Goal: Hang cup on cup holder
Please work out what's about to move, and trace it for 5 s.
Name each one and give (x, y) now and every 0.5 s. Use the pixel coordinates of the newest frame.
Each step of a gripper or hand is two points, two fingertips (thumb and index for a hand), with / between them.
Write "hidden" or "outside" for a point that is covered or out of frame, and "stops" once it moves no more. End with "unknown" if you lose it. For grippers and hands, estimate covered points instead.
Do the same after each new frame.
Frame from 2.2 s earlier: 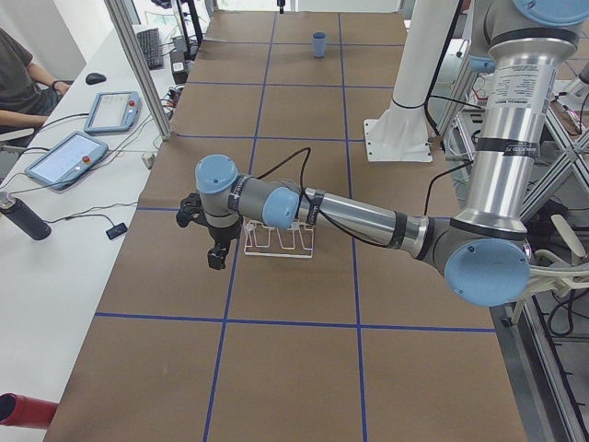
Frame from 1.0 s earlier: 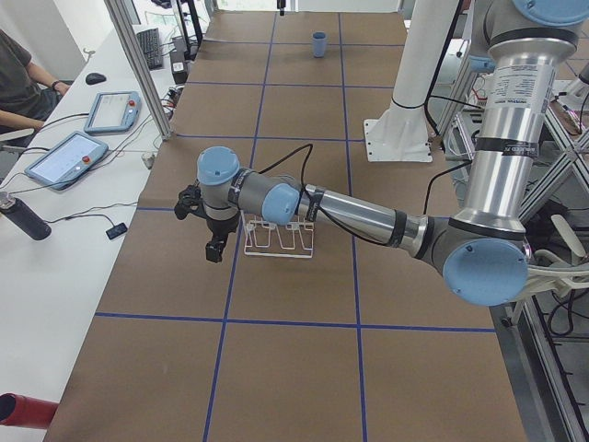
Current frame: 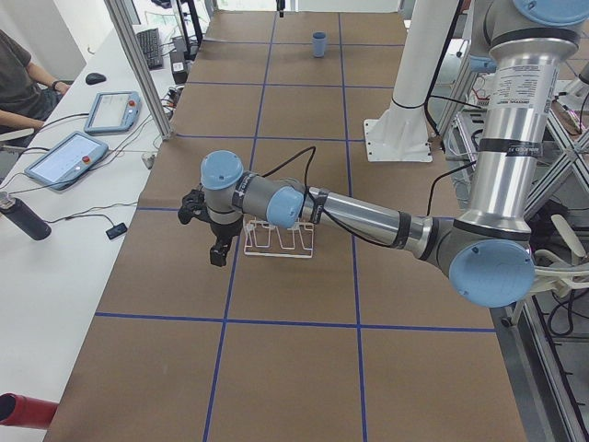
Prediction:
light blue cup: (318, 44) (318, 44) (318, 44) (318, 44) (318, 44) (318, 44) (318, 44) (318, 43) (305, 37) (288, 28) (272, 20)
robot's left gripper: (222, 263)/(235, 236) (224, 265)/(236, 238) (225, 266)/(238, 239) (229, 263)/(240, 235) (231, 262)/(241, 235) (231, 263)/(242, 235) (231, 263)/(242, 235) (231, 263)/(242, 235) (231, 261)/(241, 233) (230, 235)/(238, 208) (227, 201)/(232, 176)
robot's right gripper: (278, 17)/(275, 11) (278, 19)/(275, 13) (282, 21)/(279, 17) (301, 26)/(296, 20) (313, 30)/(306, 24) (315, 34)/(309, 29) (317, 37)/(311, 33) (316, 37)/(315, 36) (311, 25)/(311, 25) (293, 20)/(293, 20) (272, 14)/(272, 14)

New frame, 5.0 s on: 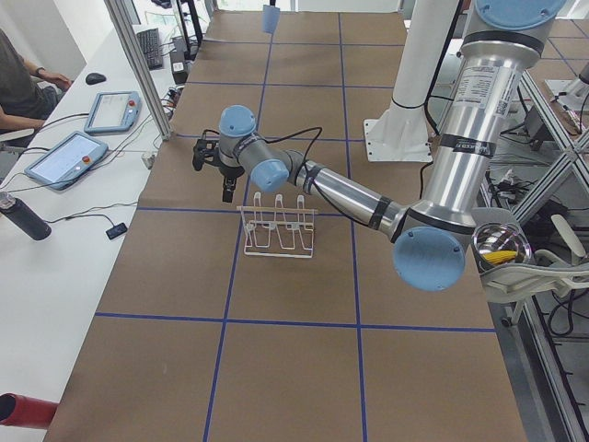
light blue cup: (271, 19) (255, 27) (255, 37) (263, 45) (274, 52) (283, 56) (287, 54) (292, 54) (297, 55) stops
human hand on the right: (71, 82)/(70, 89) outside (70, 74)/(75, 77) (72, 73)/(77, 75) (74, 72)/(80, 73) stops
robot's left gripper: (227, 200)/(232, 176) (224, 193)/(229, 169) (223, 171)/(225, 146) (232, 143)/(231, 116) (249, 117)/(244, 91) (268, 92)/(258, 68) (283, 86)/(274, 63) (289, 79)/(279, 57) (294, 78)/(284, 56) (296, 76)/(286, 54) (300, 75)/(292, 57)
robot's right gripper: (270, 14)/(271, 14) (255, 21)/(255, 21) (255, 34)/(255, 34) (265, 47)/(265, 48) (277, 57)/(278, 58) (291, 61)/(291, 62) (295, 57)/(295, 58) (297, 61)/(298, 62) stops

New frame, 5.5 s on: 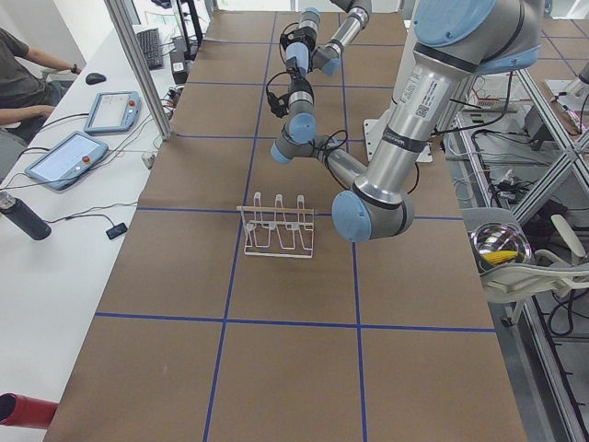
light blue cup: (297, 58) (267, 72) (237, 86) (208, 100) (189, 124) (204, 141) (220, 159) (235, 170) (248, 178) (256, 185) (254, 192)
robot's left gripper: (301, 75)/(294, 59) (289, 75)/(282, 58) (251, 92)/(245, 73) (220, 115)/(214, 92) (199, 132)/(196, 108) (178, 164)/(180, 143) (209, 165)/(213, 147) (237, 172)/(239, 156) (249, 180)/(252, 165) (253, 186)/(256, 171) (248, 194)/(251, 179)
robot's right gripper: (297, 52)/(304, 71) (295, 43)/(300, 63) (290, 39)/(290, 56) (278, 34)/(276, 45) (271, 34)/(269, 39) (264, 29)/(263, 28) (262, 23)/(259, 18) (269, 21)/(265, 13) stops

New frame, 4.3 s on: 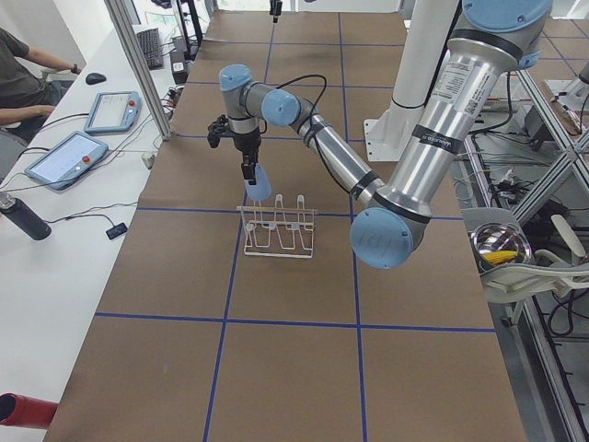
light blue cup: (257, 182) (255, 189) (255, 195) (260, 196) (261, 201) (260, 205) (260, 205) (260, 205) hidden hidden hidden
robot's left gripper: (253, 184)/(256, 169) (251, 190)/(254, 175) (250, 198)/(253, 183) (255, 199)/(258, 185) (255, 197)/(259, 178) (257, 192)/(263, 173) (233, 206)/(244, 186) (220, 248)/(232, 224) (231, 269)/(244, 243) (232, 273)/(245, 247) (229, 275)/(242, 248)
robot's right gripper: (273, 21)/(269, 14) (273, 21)/(269, 14) (273, 21)/(270, 14) (274, 21)/(270, 14) (274, 21)/(271, 14) (275, 22)/(271, 15) (272, 19)/(270, 12) (268, 8)/outside (274, 5)/outside (281, 6)/outside (284, 9)/(282, 1)

